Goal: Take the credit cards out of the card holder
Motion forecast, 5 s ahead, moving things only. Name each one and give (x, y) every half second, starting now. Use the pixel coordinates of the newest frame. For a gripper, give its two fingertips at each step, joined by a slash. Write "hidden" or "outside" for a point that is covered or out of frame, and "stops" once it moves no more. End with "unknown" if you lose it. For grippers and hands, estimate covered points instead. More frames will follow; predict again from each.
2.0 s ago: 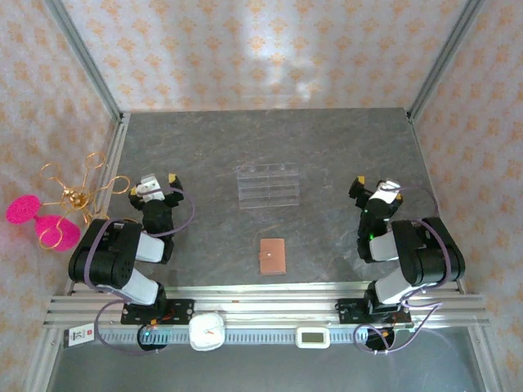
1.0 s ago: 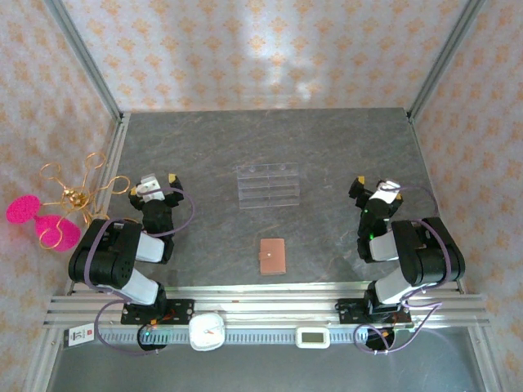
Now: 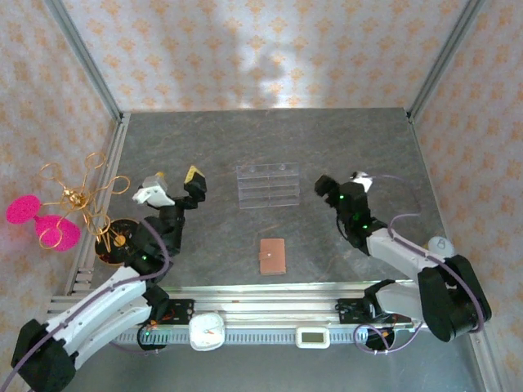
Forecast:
brown leather card holder: (272, 256) (272, 256) (272, 256) (272, 256) (277, 254) (286, 249) (283, 251) (270, 256) stops
robot's left gripper: (162, 173)/(192, 167) (166, 187)/(182, 184) (194, 188)/(211, 189) (200, 188)/(220, 188) (201, 190)/(222, 189) (209, 193)/(230, 192) (206, 191)/(227, 191) (206, 191)/(226, 192) (203, 190)/(224, 191) (199, 189)/(219, 190) (198, 190)/(219, 190)
robot's right gripper: (324, 179)/(344, 192) (277, 234)/(293, 236) (273, 248)/(291, 248) (259, 260)/(288, 256) (273, 262)/(301, 253) (300, 234)/(326, 241) (275, 239)/(297, 238) (240, 254)/(260, 243) (264, 257)/(285, 260) (277, 256)/(290, 264) (278, 252)/(291, 261)

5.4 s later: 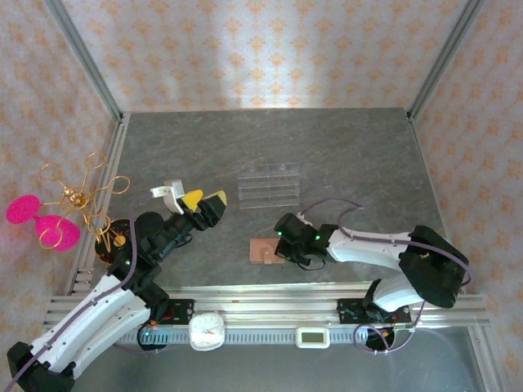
brown leather card holder: (268, 251) (273, 232) (260, 224) (252, 226) (249, 218) (250, 210) (253, 202) (254, 198) (254, 199) (252, 193) (247, 191)
robot's left gripper: (202, 191)/(222, 192) (222, 199)/(238, 204) (236, 203)/(248, 211) (246, 210)/(251, 217) (246, 208)/(248, 209) (245, 202)/(245, 202) (252, 196)/(253, 196) (250, 200)/(252, 204) (250, 202)/(250, 203) (248, 195)/(249, 195) (244, 192)/(245, 192)
robot's right gripper: (283, 251)/(283, 251) (281, 228)/(281, 228) (268, 220)/(268, 220) (263, 216)/(263, 216) (257, 200)/(262, 196) (264, 197)/(275, 196) (263, 193)/(263, 192) (264, 189)/(264, 189) (263, 186)/(270, 183) (254, 184)/(271, 184) (246, 183)/(263, 185)

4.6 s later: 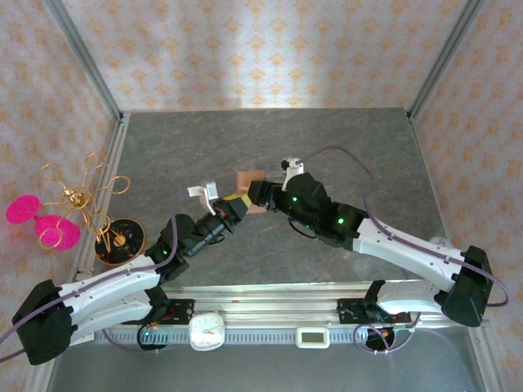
brown leather card holder: (252, 192) (246, 191) (250, 196) (249, 195) (251, 194) (257, 208) (264, 226) (269, 236) (268, 234) stops
robot's left gripper: (248, 194)/(249, 194) (243, 193)/(244, 193) (245, 197)/(246, 197) (246, 196)/(247, 196) (246, 196)/(247, 196) (254, 210)/(255, 210) (265, 235)/(268, 234) (243, 226)/(256, 223) (238, 220)/(250, 219) (250, 226)/(255, 226) (277, 233)/(277, 233)
robot's right gripper: (252, 184)/(269, 185) (247, 184)/(260, 185) (267, 191)/(267, 191) (277, 187)/(294, 189) (266, 196)/(275, 195) (278, 209)/(278, 209) (288, 236)/(288, 236) (271, 227)/(271, 227) (290, 233)/(290, 233) (291, 239)/(300, 240) (301, 231)/(302, 231)

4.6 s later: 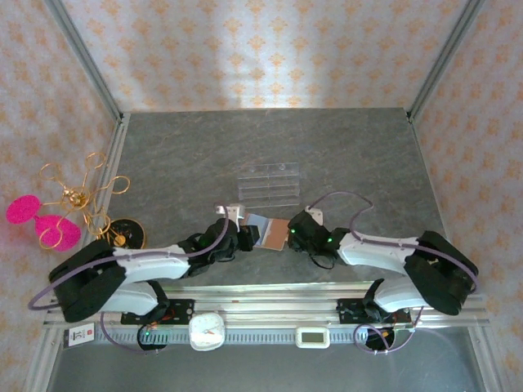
brown leather card holder: (267, 233) (266, 232) (264, 231) (262, 230) (262, 230) (262, 230) (261, 232) (259, 235) (260, 242) (262, 243) (264, 243)
robot's left gripper: (256, 228)/(258, 228) (277, 235)/(277, 235) (275, 235)/(275, 235) (250, 222)/(260, 222) (222, 212)/(240, 211) (216, 212)/(233, 211) (216, 215)/(234, 214) (228, 218)/(238, 218) (247, 231)/(247, 231) (251, 235)/(251, 235) (252, 235)/(252, 235)
robot's right gripper: (294, 237)/(303, 238) (298, 228)/(298, 228) (280, 221)/(280, 221) (288, 225)/(301, 229) (262, 213)/(282, 214) (250, 230)/(271, 226) (247, 233)/(268, 228) (254, 232)/(263, 231) (260, 240)/(262, 240) (263, 241)/(270, 241) (292, 235)/(299, 236)

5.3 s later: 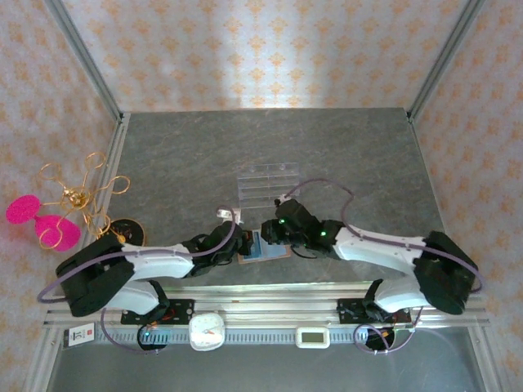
blue credit card: (252, 244) (254, 243) (257, 242) (261, 242) (264, 241) (267, 240) (268, 238) (274, 218) (274, 195) (264, 187) (253, 180)
robot's left gripper: (252, 234)/(252, 234) (243, 240)/(243, 240) (246, 238)/(246, 238) (247, 238)/(247, 238) (253, 238)/(253, 238) (258, 239)/(258, 239) (259, 239)/(259, 239) (259, 239)/(259, 239) (244, 212)/(259, 215) (222, 210)/(240, 212) (218, 208)/(237, 210)
robot's right gripper: (263, 229)/(267, 229) (258, 240)/(261, 240) (263, 243)/(266, 243) (271, 244)/(271, 244) (273, 244)/(273, 244) (269, 241)/(275, 242) (269, 238)/(271, 239) (288, 233)/(288, 233) (270, 175)/(270, 175) (251, 172)/(251, 172) (252, 177)/(252, 177)

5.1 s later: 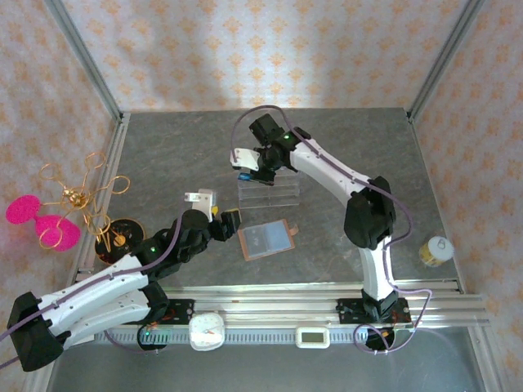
robot's left gripper: (217, 208)/(236, 210) (217, 208)/(236, 211) (217, 208)/(236, 211) (217, 209)/(236, 211) (218, 210)/(237, 213) (214, 211)/(232, 212) (212, 224)/(229, 224) (213, 228)/(229, 227) (228, 234)/(235, 234) (245, 241)/(245, 241) (273, 242)/(273, 242)
robot's right gripper: (253, 177)/(253, 177) (253, 175)/(253, 175) (255, 173)/(255, 173) (255, 177)/(255, 177) (249, 175)/(250, 166) (239, 169)/(246, 160) (242, 245)/(252, 238) (250, 244)/(260, 237) (255, 240)/(255, 240) (255, 241)/(257, 241) (274, 228)/(284, 229)

